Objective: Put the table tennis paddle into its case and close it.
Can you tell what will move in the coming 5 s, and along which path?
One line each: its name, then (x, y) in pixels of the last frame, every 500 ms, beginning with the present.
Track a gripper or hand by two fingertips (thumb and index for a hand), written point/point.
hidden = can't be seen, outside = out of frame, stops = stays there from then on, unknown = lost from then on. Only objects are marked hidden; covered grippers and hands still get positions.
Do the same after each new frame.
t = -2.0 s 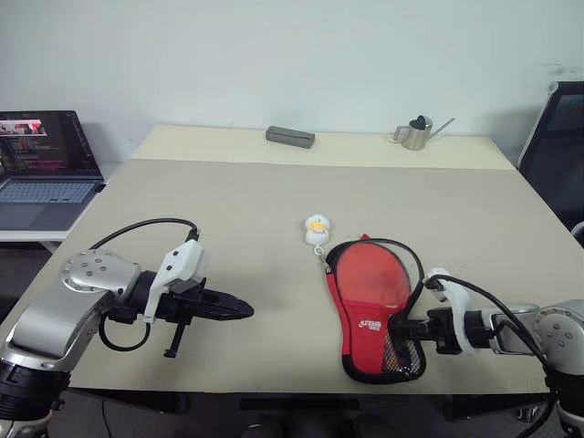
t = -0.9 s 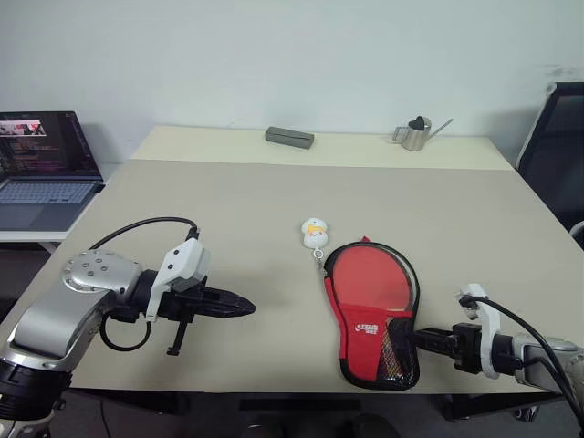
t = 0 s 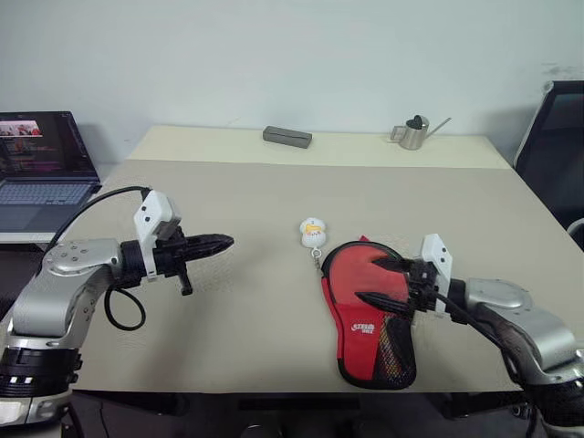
white plush zipper charm: (313, 233) (314, 233) (310, 234) (312, 234) (314, 234) (314, 233) (313, 233) (307, 234) (311, 228) (319, 221) (321, 217)
left gripper: (234, 239)/(233, 242) (245, 242)/(245, 245) (266, 232)/(273, 241) (281, 223)/(294, 237) (295, 217)/(314, 236) (308, 223)/(324, 241) (310, 225)/(323, 241) (304, 228)/(314, 240) (309, 223)/(317, 233) (317, 216)/(324, 225) (322, 211)/(329, 220)
right gripper: (370, 261)/(354, 294) (351, 267)/(332, 292) (345, 264)/(325, 287) (348, 264)/(327, 287) (351, 264)/(329, 287) (358, 267)/(333, 287) (366, 271)/(339, 289) (363, 270)/(337, 290) (354, 268)/(328, 289) (352, 273)/(326, 296) (357, 281)/(330, 305)

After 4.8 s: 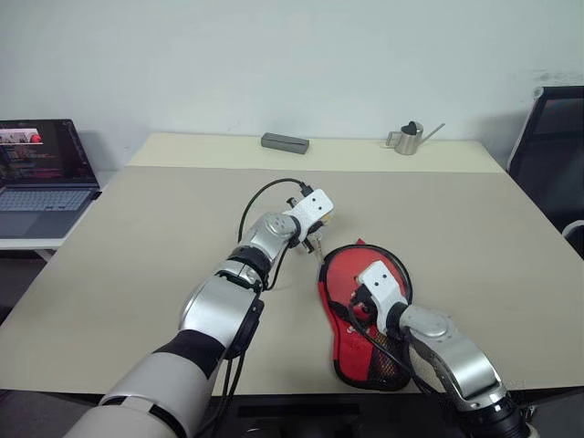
white plush zipper charm: (321, 217) hidden hidden hidden hidden hidden hidden (367, 236) (351, 235) (354, 235) (359, 235)
left gripper: (319, 213)/(327, 222) (325, 208)/(331, 216) (332, 212)/(338, 220) (334, 213)/(340, 222) (342, 218)/(348, 227) (354, 226)/(359, 235) (360, 231)/(367, 241) (366, 228)/(377, 241) (341, 220)/(349, 237) (333, 228)/(340, 253) (322, 238)/(330, 271)
right gripper: (354, 278)/(328, 302) (360, 285)/(334, 309) (363, 288)/(335, 310) (366, 291)/(339, 314) (372, 300)/(343, 322) (378, 311)/(347, 331) (374, 309)/(343, 329) (362, 294)/(332, 316) (355, 285)/(328, 308) (366, 274)/(341, 298) (380, 261)/(358, 287)
human hand: outside outside outside outside outside (3, 273)/(29, 280) (2, 303)/(24, 308) outside outside outside outside

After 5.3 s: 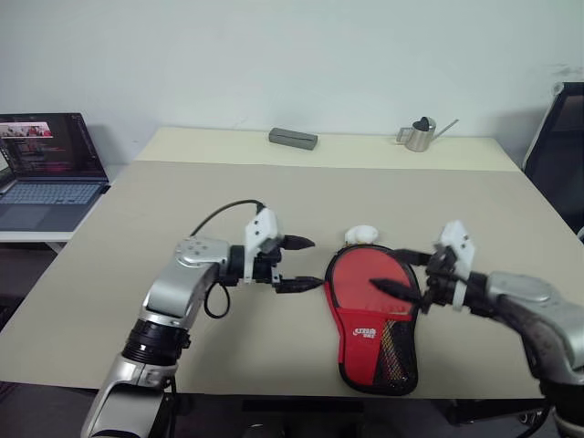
red paddle case: (373, 318) (375, 318) (376, 319) (375, 319) (372, 318) (372, 318) (374, 320) (378, 322) (380, 322) (383, 323) (385, 323)
red table tennis paddle: (371, 301) (373, 301) (374, 302) (373, 302) (370, 300) (370, 300) (373, 303) (377, 304) (380, 305) (383, 305) (385, 306)
white plush zipper charm: (361, 235) (363, 236) (364, 236) (362, 235) (359, 235) (361, 233) (385, 241) (414, 249) (427, 258) (450, 287) (472, 316)
left gripper: (316, 244)/(324, 282) (337, 258)/(349, 295) (351, 265)/(367, 301) (359, 269)/(376, 303) (357, 269)/(375, 304) (356, 270)/(374, 305) (356, 271)/(374, 305) (357, 272)/(376, 306) (358, 273)/(378, 306) (361, 272)/(381, 305) (364, 271)/(383, 305)
right gripper: (388, 253)/(369, 280) (392, 231)/(372, 253) (377, 218)/(356, 237) (370, 219)/(350, 237) (360, 224)/(349, 237) (362, 226)/(356, 235) (386, 234)/(380, 244) (416, 243)/(410, 252) (430, 253)/(423, 262) (452, 282)/(445, 293) (474, 310)/(466, 322)

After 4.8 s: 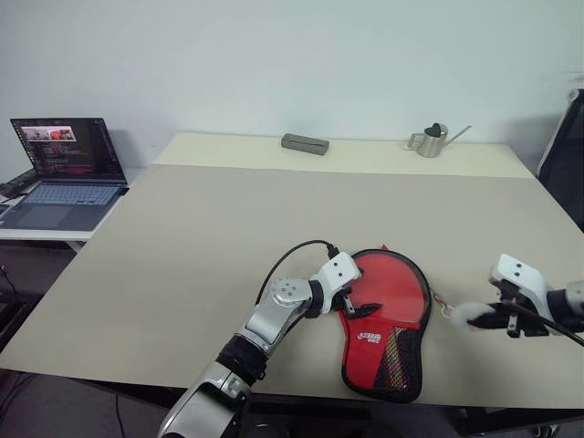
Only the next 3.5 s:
white plush zipper charm: (472, 316) hidden hidden hidden (450, 434) (424, 425) (404, 414) (403, 416)
left gripper: (363, 271)/(382, 305) (365, 272)/(385, 306) (368, 273)/(387, 306) (369, 272)/(388, 306) (369, 270)/(389, 303) (361, 262)/(380, 295) (317, 246)/(335, 281) (255, 226)/(275, 264)
right gripper: (474, 310)/(466, 322) outside outside outside (459, 405)/(462, 436) (452, 342)/(452, 392) (435, 268)/(436, 304) (433, 224)/(423, 248)

